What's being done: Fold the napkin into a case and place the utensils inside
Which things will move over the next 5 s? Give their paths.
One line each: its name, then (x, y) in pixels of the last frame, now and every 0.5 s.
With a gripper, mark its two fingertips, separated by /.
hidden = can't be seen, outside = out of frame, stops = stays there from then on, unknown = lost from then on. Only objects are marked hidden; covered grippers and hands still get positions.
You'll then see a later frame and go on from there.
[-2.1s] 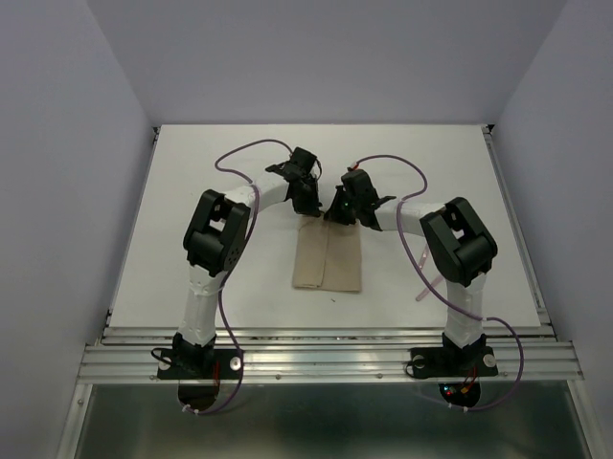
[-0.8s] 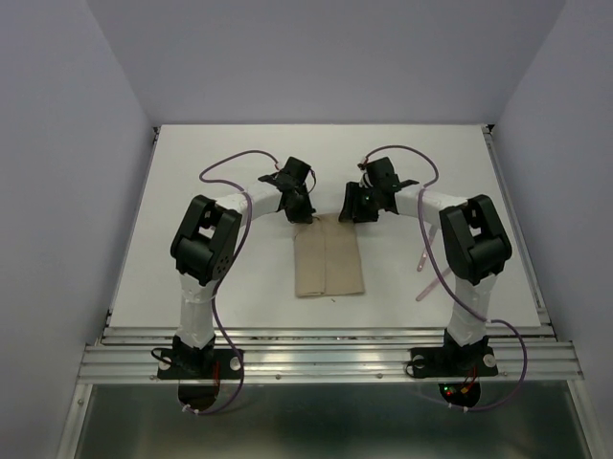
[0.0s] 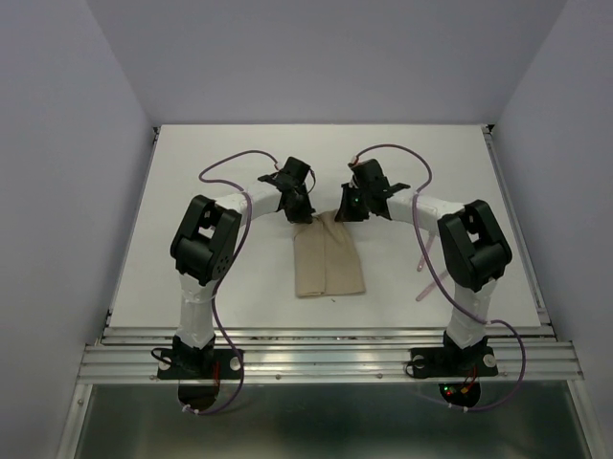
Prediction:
robot's left gripper: (311, 221)/(311, 221) (311, 221)/(311, 221) (311, 221)/(311, 221) (311, 221)/(311, 221) (312, 221)/(312, 221) (312, 221)/(312, 221) (312, 221)/(312, 221) (301, 213)/(301, 213) (297, 223)/(297, 223) stops
robot's right gripper: (335, 220)/(335, 220) (322, 224)/(322, 224) (332, 213)/(332, 213) (336, 214)/(336, 214) (339, 214)/(339, 214) (321, 219)/(321, 219) (319, 227)/(319, 227) (316, 225)/(316, 225) (316, 225)/(316, 225) (314, 223)/(314, 223) (308, 216)/(308, 216)

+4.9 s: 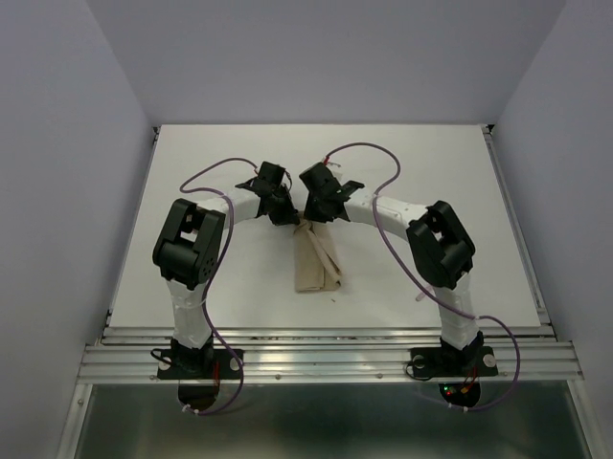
robot's left gripper: (299, 221)/(299, 221) (299, 221)/(299, 221) (295, 226)/(295, 226) (285, 248)/(304, 236) (301, 257)/(317, 247) (307, 257)/(309, 256) (309, 257)/(309, 256) (312, 260)/(313, 259) (313, 260)/(313, 260) (313, 259)/(313, 259) (308, 265)/(312, 263)
robot's right gripper: (309, 216)/(309, 216) (306, 218)/(306, 218) (307, 217)/(307, 217) (307, 217)/(307, 217) (307, 217)/(307, 217) (303, 216)/(310, 218) (318, 218)/(335, 224) (321, 262)/(321, 262) (330, 265)/(330, 265) (346, 272)/(346, 272) (341, 268)/(341, 268)

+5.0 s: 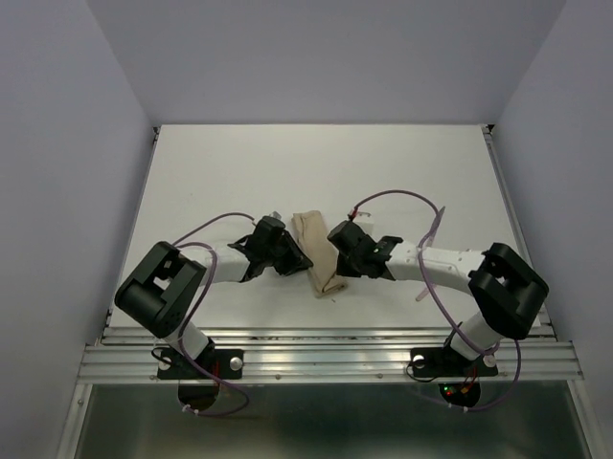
robot's left gripper: (308, 265)/(312, 263) (305, 270)/(308, 268) (308, 276)/(308, 276) (313, 275)/(313, 275) (308, 276)/(308, 276) (299, 268)/(299, 268) (296, 238)/(296, 238) (311, 216)/(311, 216) (303, 223)/(303, 223) (297, 230)/(297, 230) (291, 230)/(291, 230)
robot's right gripper: (341, 268)/(341, 268) (349, 270)/(349, 270) (340, 271)/(340, 271) (341, 270)/(341, 270) (340, 259)/(340, 259) (326, 276)/(326, 276) (326, 279)/(326, 279) (325, 277)/(325, 277) (325, 278)/(325, 278) (339, 275)/(339, 275) (341, 267)/(345, 265)

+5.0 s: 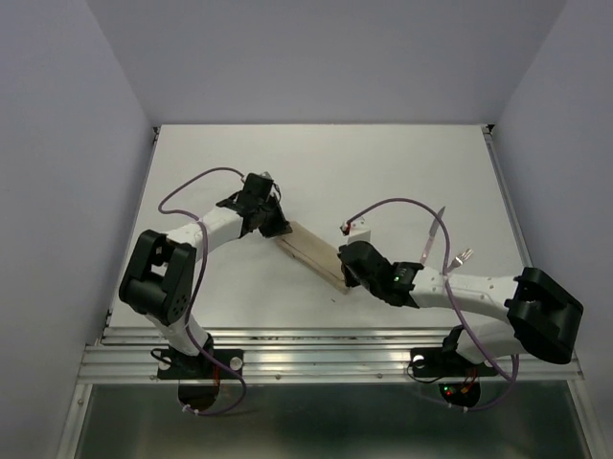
beige cloth napkin: (319, 256) (319, 258) (320, 258) (320, 258) (321, 258) (324, 259) (326, 258) (329, 259) stops
robot's left gripper: (291, 230)/(291, 230) (256, 211)/(261, 208) (240, 226)/(247, 221) (242, 228)/(249, 223) (243, 231)/(250, 227) (244, 236)/(251, 231) (262, 241)/(269, 237) (284, 241)/(294, 239) (294, 241)/(307, 240) (298, 244)/(304, 244) (301, 241)/(301, 241)
robot's right gripper: (341, 267)/(344, 265) (291, 245)/(298, 241) (275, 248)/(289, 239) (278, 246)/(289, 240) (283, 242)/(286, 240) (289, 239)/(289, 239) (298, 231)/(298, 231) stops

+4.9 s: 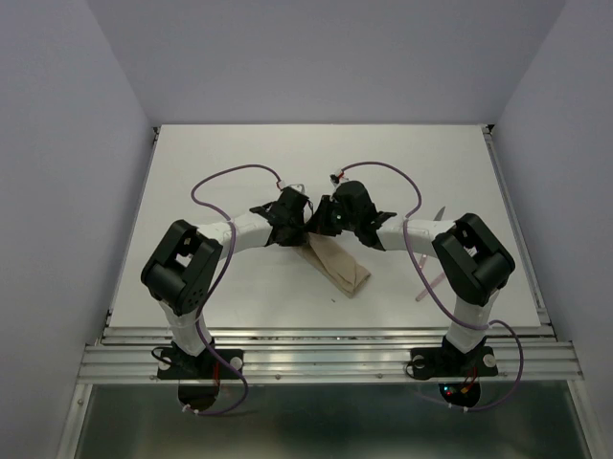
robot's right gripper: (302, 228)/(302, 228) (302, 229)/(302, 229) (303, 228)/(303, 228) (304, 228)/(304, 228) (304, 228)/(304, 228) (306, 233)/(306, 233) (310, 239)/(310, 239) (306, 243)/(306, 243) (307, 241)/(307, 241) (308, 238)/(311, 238) (309, 236)/(311, 236)

